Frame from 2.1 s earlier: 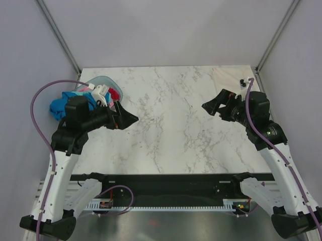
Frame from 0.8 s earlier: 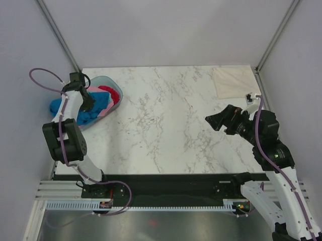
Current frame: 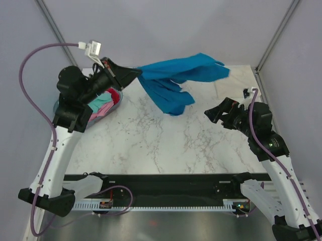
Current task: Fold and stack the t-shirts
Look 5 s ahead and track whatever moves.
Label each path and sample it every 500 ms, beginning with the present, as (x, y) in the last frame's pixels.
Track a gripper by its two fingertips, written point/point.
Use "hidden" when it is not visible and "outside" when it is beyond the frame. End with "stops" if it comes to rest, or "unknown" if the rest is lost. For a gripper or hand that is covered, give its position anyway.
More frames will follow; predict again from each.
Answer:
blue t-shirt: (177, 79) (184, 128) (184, 128) (184, 128) (184, 128) (184, 128) (184, 128) (184, 128) (184, 128) (186, 124) (198, 117)
robot's left gripper: (142, 69)/(142, 69) (142, 129)/(147, 128) (150, 133)/(157, 132) (145, 129)/(152, 127) (144, 138)/(150, 137) (139, 130)/(147, 127) (139, 133)/(147, 130) (142, 134)/(149, 130) (146, 132)/(147, 131) (150, 91)/(150, 91) (156, 108)/(161, 107)
robot's right gripper: (206, 111)/(219, 116) (212, 116)/(225, 125) (204, 123)/(216, 130) (188, 130)/(197, 134) (191, 141)/(197, 143) (188, 140)/(194, 142) (188, 147)/(192, 150) (185, 150)/(189, 154) (187, 150)/(187, 150) (197, 104)/(197, 104) (221, 72)/(221, 72)

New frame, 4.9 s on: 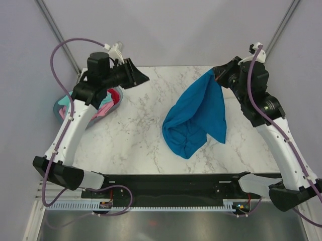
blue t-shirt: (197, 116) (199, 117) (204, 111) (209, 104) (198, 120) (189, 131) (188, 133) (188, 133) (188, 132) (190, 123) (188, 110)
robot's left gripper: (146, 80)/(150, 79) (169, 152)/(177, 152) (178, 155)/(183, 155) (163, 124)/(163, 124) (140, 110)/(140, 110) (141, 114)/(142, 113) (146, 131)/(152, 131) (151, 141)/(156, 141) (153, 143)/(157, 144) (161, 104)/(161, 104) (142, 77)/(142, 77)
robot's right gripper: (214, 68)/(214, 68) (223, 78)/(223, 78) (222, 81)/(222, 81) (238, 74)/(238, 74) (284, 62)/(284, 62) (240, 101)/(240, 101) (238, 100)/(238, 100) (234, 101)/(234, 101) (235, 100)/(235, 100) (239, 85)/(239, 85) (266, 56)/(266, 56)

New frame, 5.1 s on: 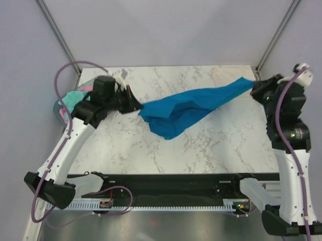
blue t-shirt: (187, 106) (194, 121) (193, 122) (194, 120) (195, 119) (195, 119) (195, 119) (195, 119) (190, 114) (186, 116) (188, 129)
robot's left gripper: (143, 106)/(143, 106) (141, 150)/(145, 148) (139, 142)/(146, 140) (147, 113)/(147, 113) (144, 103)/(150, 102) (134, 130)/(139, 128) (136, 127)/(140, 126) (138, 126)/(139, 125) (138, 119)/(138, 119) (110, 75)/(110, 75) (93, 87)/(93, 87)
robot's right gripper: (255, 81)/(255, 81) (242, 125)/(242, 125) (241, 121)/(241, 121) (239, 121)/(239, 121) (237, 120)/(237, 120) (235, 119)/(235, 119) (236, 120)/(236, 120) (236, 120)/(236, 120) (235, 119)/(235, 119) (260, 91)/(260, 91) (292, 104)/(292, 104)

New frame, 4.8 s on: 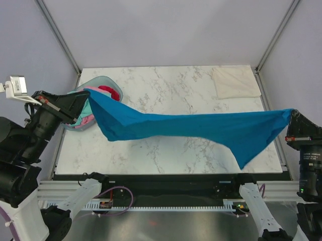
blue t-shirt: (189, 127) (184, 135) (176, 50) (180, 88) (181, 110) (178, 107) (176, 109) (179, 130) (180, 100) (186, 52) (184, 95)
robot's left gripper: (89, 88)/(89, 88) (124, 62)/(124, 62) (96, 16)/(96, 16) (124, 100)/(124, 100) (131, 139)/(131, 139) (130, 131)/(130, 131) (97, 79)/(97, 79) (80, 80)/(80, 80) (118, 44)/(118, 44) (102, 37)/(102, 37) (122, 122)/(122, 122)
robot's right gripper: (295, 108)/(295, 108) (245, 72)/(245, 72) (270, 15)/(270, 15) (250, 86)/(250, 86) (240, 135)/(240, 135) (244, 133)/(244, 133) (271, 90)/(271, 90) (277, 87)/(277, 87) (246, 38)/(246, 38) (285, 34)/(285, 34) (249, 117)/(249, 117)

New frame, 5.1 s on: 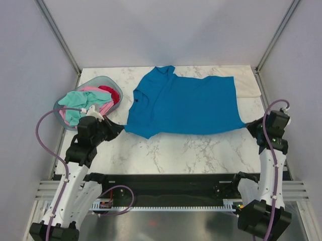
blue t-shirt: (183, 104) (184, 108) (187, 112) (186, 113) (186, 108) (185, 107) (186, 106) stops
robot's left gripper: (123, 126)/(123, 126) (127, 133)/(127, 133) (130, 137)/(130, 137) (132, 135)/(132, 135) (132, 118)/(132, 118) (133, 116)/(133, 116) (133, 112)/(133, 112) (134, 107)/(134, 107) (132, 103)/(136, 102) (146, 121)/(150, 120) (138, 127)/(144, 125)
robot's right gripper: (247, 124)/(247, 124) (248, 137)/(248, 137) (250, 144)/(250, 144) (248, 142)/(248, 142) (248, 131)/(248, 131) (244, 122)/(244, 122) (243, 120)/(243, 120) (243, 116)/(243, 116) (242, 111)/(245, 113) (240, 125)/(241, 127) (242, 124)/(245, 127)

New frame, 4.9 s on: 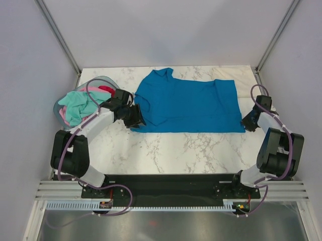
blue t-shirt: (186, 104) (186, 104) (186, 104) (186, 104) (185, 111) (185, 117) stops
robot's left gripper: (139, 127)/(145, 125) (136, 132)/(142, 128) (135, 131)/(139, 129) (136, 127)/(136, 127) (133, 137)/(133, 137) (130, 144)/(133, 143) (128, 122)/(133, 120) (132, 127)/(137, 124) (133, 124)/(136, 122) (135, 122)/(136, 121) (138, 115)/(138, 115)
robot's right gripper: (242, 125)/(245, 128) (238, 126)/(240, 130) (239, 129)/(242, 133) (243, 132)/(243, 132) (245, 139)/(245, 139) (246, 142)/(247, 143) (220, 116)/(224, 117) (163, 134)/(167, 131) (160, 132)/(163, 129) (162, 131)/(165, 128) (162, 131)/(166, 128)

